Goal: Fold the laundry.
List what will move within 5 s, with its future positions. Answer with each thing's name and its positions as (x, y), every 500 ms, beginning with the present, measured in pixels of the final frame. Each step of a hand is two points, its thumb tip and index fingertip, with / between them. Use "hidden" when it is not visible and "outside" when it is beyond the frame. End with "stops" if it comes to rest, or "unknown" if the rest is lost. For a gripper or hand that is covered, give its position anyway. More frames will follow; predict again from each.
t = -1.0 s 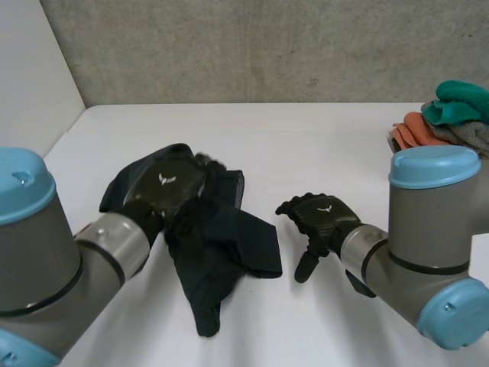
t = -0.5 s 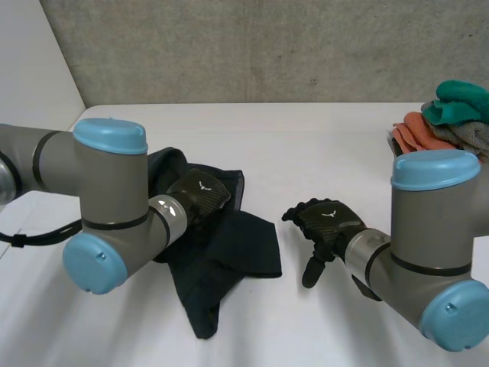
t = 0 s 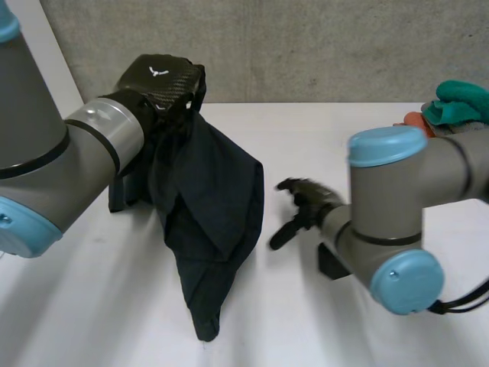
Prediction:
black shorts: (195, 205) (186, 203) (205, 182) (203, 180) (241, 145) (253, 187) (222, 220) (225, 228) (226, 225) (236, 213) (241, 174)
left robot hand: (187, 119)/(198, 109) (182, 108)/(193, 99) (149, 92)/(157, 76) (157, 102)/(164, 87) (156, 79)/(164, 59) (154, 114)/(155, 77) (139, 150)/(140, 85) (134, 225)/(154, 170) (180, 312)/(198, 270) (168, 261)/(183, 228) (144, 110)/(151, 93)
right robot hand: (273, 245)/(277, 187) (224, 274)/(216, 241) (285, 239)/(286, 174) (288, 233)/(282, 203) (358, 102)/(347, 80) (361, 97)/(349, 63) (355, 187)/(335, 128) (354, 266)/(328, 224) (329, 253)/(314, 228) (334, 225)/(319, 202) (384, 122)/(371, 106)

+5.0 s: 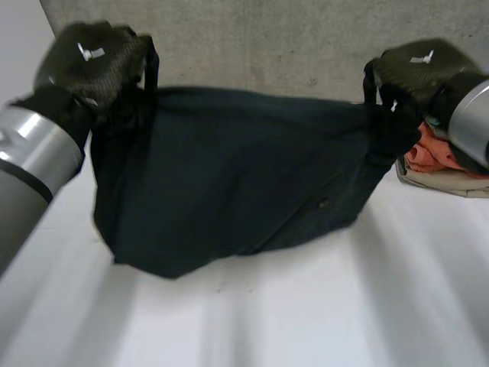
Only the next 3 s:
black shorts: (241, 174) (261, 119) (258, 115) (260, 188) (265, 186) (271, 183) (277, 180)
left robot hand: (144, 110)/(151, 93) (167, 70)/(176, 55) (177, 151)/(189, 135) (166, 245)/(180, 223) (166, 208)/(178, 188) (166, 170)/(177, 153) (166, 132)/(176, 119)
right robot hand: (384, 122)/(371, 106) (365, 70)/(355, 53) (338, 154)/(325, 130) (348, 243)/(333, 220) (355, 212)/(342, 191) (362, 180)/(350, 161) (368, 149)/(359, 131)

